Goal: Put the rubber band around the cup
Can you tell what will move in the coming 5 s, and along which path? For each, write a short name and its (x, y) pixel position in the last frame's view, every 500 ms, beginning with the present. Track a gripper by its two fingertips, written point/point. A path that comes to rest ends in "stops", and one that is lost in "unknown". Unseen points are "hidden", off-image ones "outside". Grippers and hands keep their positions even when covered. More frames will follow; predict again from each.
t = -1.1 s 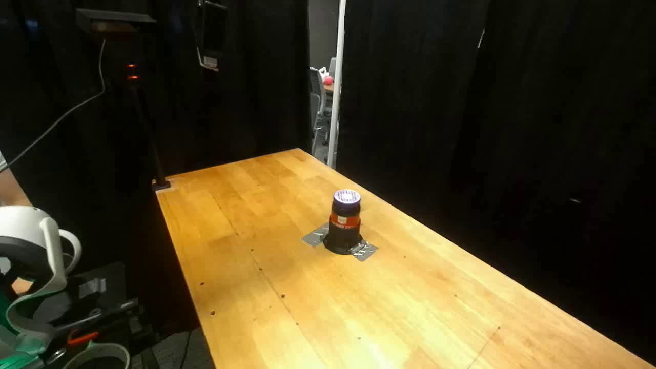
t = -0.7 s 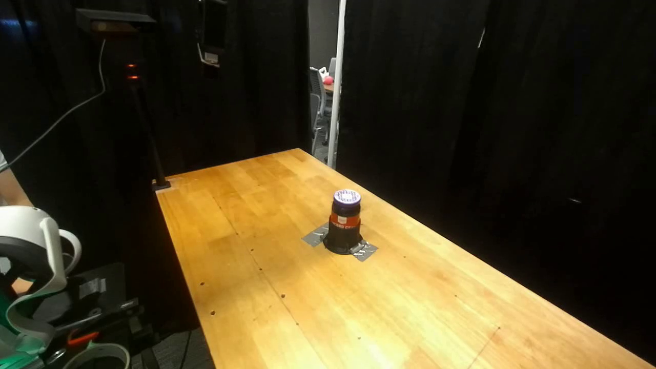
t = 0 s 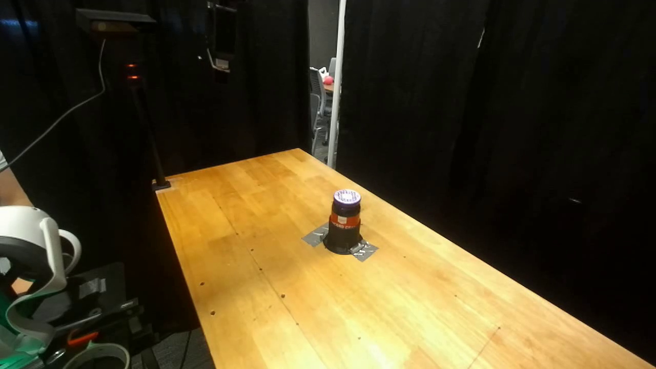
rubber band: (215, 62) (287, 105) (337, 152) (353, 185) (357, 203) (356, 208) (349, 208) (344, 206) (344, 202) stops
gripper: (223, 83)/(217, 71) (300, 124)/(289, 109) (347, 168)/(334, 151) (363, 195)/(353, 177) (369, 215)/(359, 195) (367, 222)/(359, 202) (357, 224)/(350, 205) (348, 222)/(342, 203) (349, 217)/(343, 199) (339, 215)/(335, 196) (336, 216)/(333, 197)

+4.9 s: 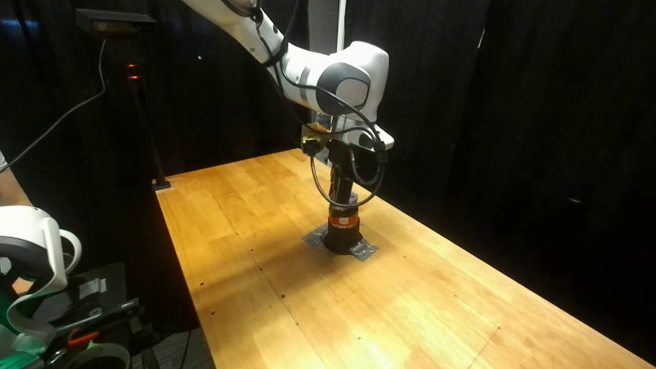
rubber band: (340, 201) (342, 199) (340, 203) (337, 209) (337, 215) (334, 211) (336, 211) (337, 210) (341, 206) stops
gripper: (335, 216)/(332, 197) (336, 211)/(334, 193) (327, 216)/(325, 198) (321, 224)/(318, 206) (321, 231)/(318, 214) (313, 221)/(312, 214) (317, 218)/(316, 214) (321, 218)/(321, 215) (327, 207)/(326, 203) (328, 203)/(327, 199) (329, 198)/(328, 194)

